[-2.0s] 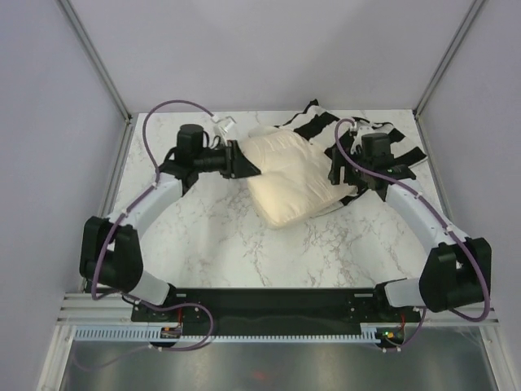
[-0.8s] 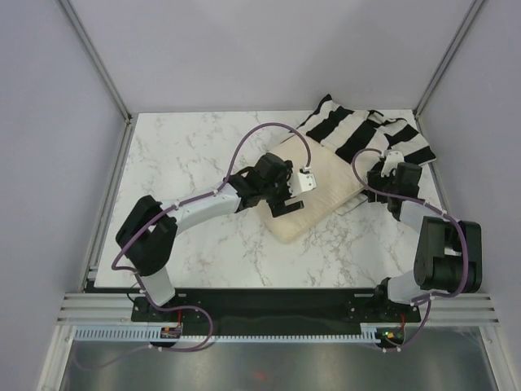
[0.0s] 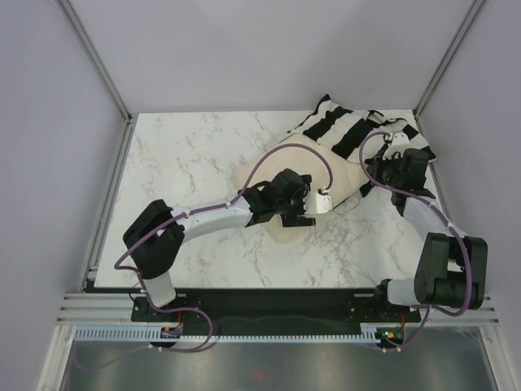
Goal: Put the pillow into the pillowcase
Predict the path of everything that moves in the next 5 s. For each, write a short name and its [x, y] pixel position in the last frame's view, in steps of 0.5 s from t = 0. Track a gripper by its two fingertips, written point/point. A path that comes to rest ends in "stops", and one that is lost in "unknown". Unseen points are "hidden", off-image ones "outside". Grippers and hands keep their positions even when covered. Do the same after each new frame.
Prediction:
cream pillow: [300, 183] [288, 175] [284, 169] [285, 165] [286, 165] [291, 169] [284, 197] [278, 200] [278, 200] [280, 198] [283, 197]
black and white striped pillowcase: [361, 143] [362, 144] [363, 146] [360, 154] [356, 162] [344, 164] [355, 186] [360, 191] [360, 190] [355, 185] [346, 177]
robot's left gripper: [298, 188]/[301, 215] [292, 198]/[296, 224] [282, 185]/[284, 195] [292, 175]/[297, 183] [285, 171]/[292, 174] [295, 172]/[301, 174] [277, 210]/[287, 227] [229, 175]/[250, 185] [217, 190]/[238, 194] [226, 201]/[241, 195] [253, 185]/[253, 185]
robot's right gripper: [367, 168]/[367, 168] [353, 178]/[353, 178] [352, 181]/[352, 181] [317, 172]/[317, 172] [289, 165]/[289, 165] [342, 173]/[357, 174] [351, 137]/[370, 136] [288, 148]/[307, 139] [288, 157]/[304, 147] [285, 155]/[285, 155] [253, 147]/[253, 147]

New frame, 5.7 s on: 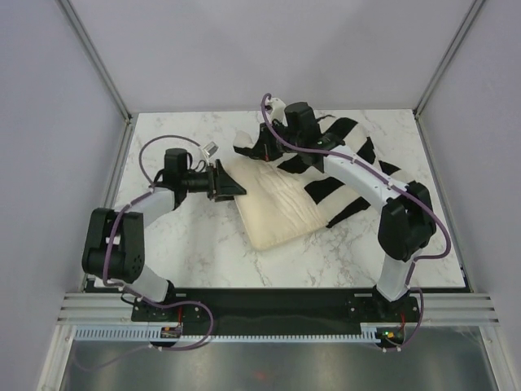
cream pillow: [287, 194] [283, 197] [282, 201] [275, 203] [269, 203] [269, 203] [267, 202] [262, 200] [256, 194] [250, 185] [249, 182]
black and white striped pillowcase: [334, 166] [332, 170] [329, 172] [330, 173] [335, 171] [335, 171] [330, 174] [321, 182] [310, 185] [300, 173] [294, 160]
robot's left gripper: [241, 196]/[246, 192] [219, 200]/[232, 199] [245, 198]/[258, 215] [240, 197]/[248, 203] [236, 194]/[242, 197] [236, 193]/[249, 199] [245, 200]/[247, 201] [248, 201]/[252, 200] [245, 207]/[250, 235] [253, 213]/[253, 213] [262, 211]/[262, 211]
robot's right gripper: [250, 155]/[250, 155] [259, 156]/[268, 152] [328, 169]/[347, 156] [309, 170]/[309, 170] [260, 204]/[264, 202] [324, 186]/[343, 174] [300, 198]/[300, 198] [283, 197]/[283, 197] [298, 191]/[298, 191] [266, 187]/[266, 187] [317, 152]/[332, 147]

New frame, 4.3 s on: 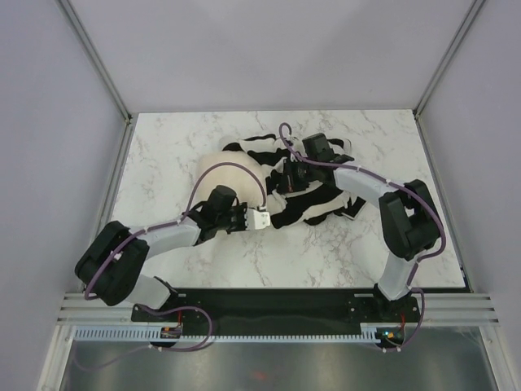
cream pillow: [251, 186] [249, 183] [249, 182] [250, 184] [253, 187] [255, 182] [257, 176] [258, 169] [261, 163] [262, 158] [263, 154]
black and white striped pillowcase: [303, 180] [295, 160] [292, 160] [277, 153] [274, 154] [282, 150] [285, 146] [289, 142] [293, 135] [293, 133] [294, 131]
robot's left gripper: [249, 218]/[249, 219] [263, 210]/[263, 210] [262, 212]/[262, 212] [267, 210]/[267, 210] [268, 213]/[268, 213] [275, 199]/[275, 199] [273, 197]/[273, 197] [278, 181]/[278, 181] [275, 158]/[275, 158] stops
robot's right gripper: [276, 193]/[276, 193] [295, 159]/[307, 158] [322, 174]/[323, 173] [272, 163]/[272, 163] [275, 176]/[281, 176] [298, 177]/[319, 171] [304, 183]/[317, 178] [274, 172]/[274, 172] [270, 163]/[276, 164] [306, 197]/[324, 197] [290, 182]/[290, 182]

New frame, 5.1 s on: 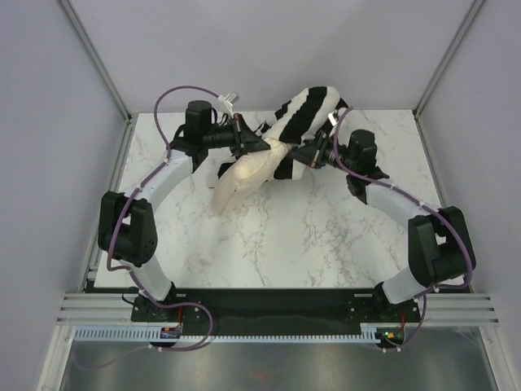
cream pillow: [263, 153] [267, 180] [271, 201] [273, 202] [276, 199] [281, 193] [283, 186] [281, 192] [280, 205] [293, 203] [292, 196]
black and white striped pillowcase: [294, 130] [293, 151] [293, 167] [295, 166] [297, 165] [301, 163] [304, 162] [306, 174] [314, 201] [316, 194] [319, 188]
robot's left gripper: [269, 146]/[269, 146] [251, 154]/[256, 151] [196, 178]/[211, 169] [211, 228]/[225, 213] [245, 213]/[245, 212] [247, 194]/[248, 194] [249, 193]/[249, 192] [249, 188]/[249, 188] [249, 191]/[249, 191] [245, 203]/[246, 203] [246, 198]/[246, 198]
robot's right gripper: [289, 154]/[289, 154] [273, 134]/[273, 134] [255, 144]/[273, 134] [271, 179]/[283, 162] [259, 186]/[259, 186] [252, 187]/[264, 179] [323, 185]/[343, 172] [272, 193]/[272, 193] [283, 210]/[291, 208] [271, 156]/[289, 147] [242, 183]/[242, 183]

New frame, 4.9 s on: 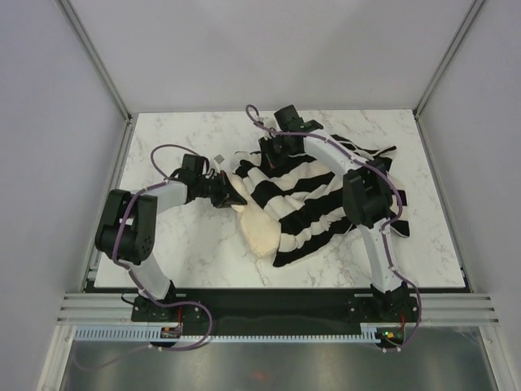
cream pillow: [293, 200] [288, 183] [294, 177] [293, 174] [277, 124] [301, 177] [316, 204] [317, 203] [318, 203] [324, 198] [303, 178]
black and white striped pillowcase: [319, 191] [319, 178] [314, 172] [314, 173] [295, 115] [333, 171] [351, 197] [353, 196] [355, 194] [346, 189] [319, 165]
robot's left gripper: [246, 203]/[246, 203] [248, 163]/[248, 163] [246, 177]/[246, 177] [246, 179]/[246, 179] [243, 123]/[244, 123] [266, 217]/[265, 227] [253, 224]/[254, 241] [250, 213]/[267, 210] [268, 213]/[278, 205] [289, 193]/[289, 193] [258, 176]/[259, 170]
robot's right gripper: [260, 172]/[260, 172] [231, 150]/[237, 148] [285, 125]/[305, 119] [274, 142]/[274, 142] [267, 84]/[267, 84] [340, 204]/[345, 197] [377, 222]/[391, 203] [309, 163]/[326, 149] [303, 169]/[303, 169] [243, 176]/[243, 176] [278, 162]/[293, 155]

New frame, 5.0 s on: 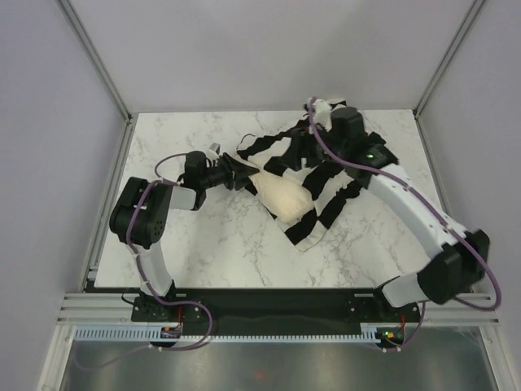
cream pillow: [303, 178] [303, 176] [307, 174] [312, 173] [319, 170] [317, 173] [314, 176] [313, 178] [312, 178] [311, 168] [310, 158]
robot's left gripper: [258, 177]/[259, 170] [255, 198]/[261, 186] [279, 215]/[284, 209] [292, 189]/[292, 189] [292, 199]/[292, 199] [292, 200]/[292, 200] [290, 175]/[291, 175] [255, 212]/[262, 206] [212, 198]/[223, 189] [191, 187]/[207, 178] [224, 196]/[239, 192]
robot's right gripper: [278, 162]/[293, 155] [325, 227]/[345, 230] [315, 223]/[316, 223] [277, 233]/[277, 233] [290, 170]/[302, 162] [292, 189]/[292, 189] [260, 168]/[260, 168] [276, 188]/[277, 188] [244, 199]/[264, 182] [262, 191]/[262, 191] [270, 156]/[270, 156]

